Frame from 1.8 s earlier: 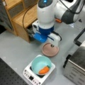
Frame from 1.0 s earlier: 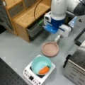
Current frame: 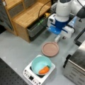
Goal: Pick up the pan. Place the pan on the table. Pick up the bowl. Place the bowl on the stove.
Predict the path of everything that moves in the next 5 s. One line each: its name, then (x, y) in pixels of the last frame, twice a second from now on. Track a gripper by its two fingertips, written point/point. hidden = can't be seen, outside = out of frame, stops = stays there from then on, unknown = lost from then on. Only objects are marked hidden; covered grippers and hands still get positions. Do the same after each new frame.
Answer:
pink pan with white handle: (51, 48) (51, 48) (51, 48) (51, 48) (51, 48) (50, 48) (50, 46) (51, 43) (50, 40) (48, 37) (46, 37)
robot gripper: (54, 34)/(63, 39) (54, 37)/(63, 42) (53, 38)/(61, 43) (53, 38)/(60, 42) (55, 40)/(58, 41) (55, 39)/(58, 41) (55, 38)/(58, 40) (56, 35)/(60, 36) (56, 31)/(59, 33) (54, 28)/(58, 30) (52, 27)/(56, 28)

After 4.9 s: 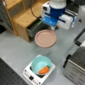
pink pan with white handle: (46, 37) (43, 35) (37, 34) (28, 35) (20, 37) (16, 42) (13, 47) (12, 50) (12, 53) (13, 54) (15, 55)
robot gripper: (53, 27)/(57, 29) (50, 25)/(54, 26) (45, 23)/(49, 25) (36, 24)/(40, 26) (28, 26)/(32, 28) (24, 32)/(27, 34) (21, 36)/(25, 38) (20, 40)/(23, 42) (20, 43)/(22, 45) (21, 44)/(24, 46) (22, 46)/(25, 48)

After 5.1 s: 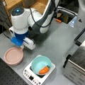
pink pan with white handle: (15, 55) (16, 55) (16, 56) (16, 57) stops
robot gripper: (23, 46)/(25, 48) (24, 47)/(26, 49) (24, 48)/(26, 50) (24, 49)/(26, 51) (24, 49)/(26, 51) (22, 47)/(28, 52) (21, 46)/(29, 53) (21, 44)/(30, 51) (21, 41)/(30, 48) (23, 35)/(33, 42) (27, 30)/(38, 37)

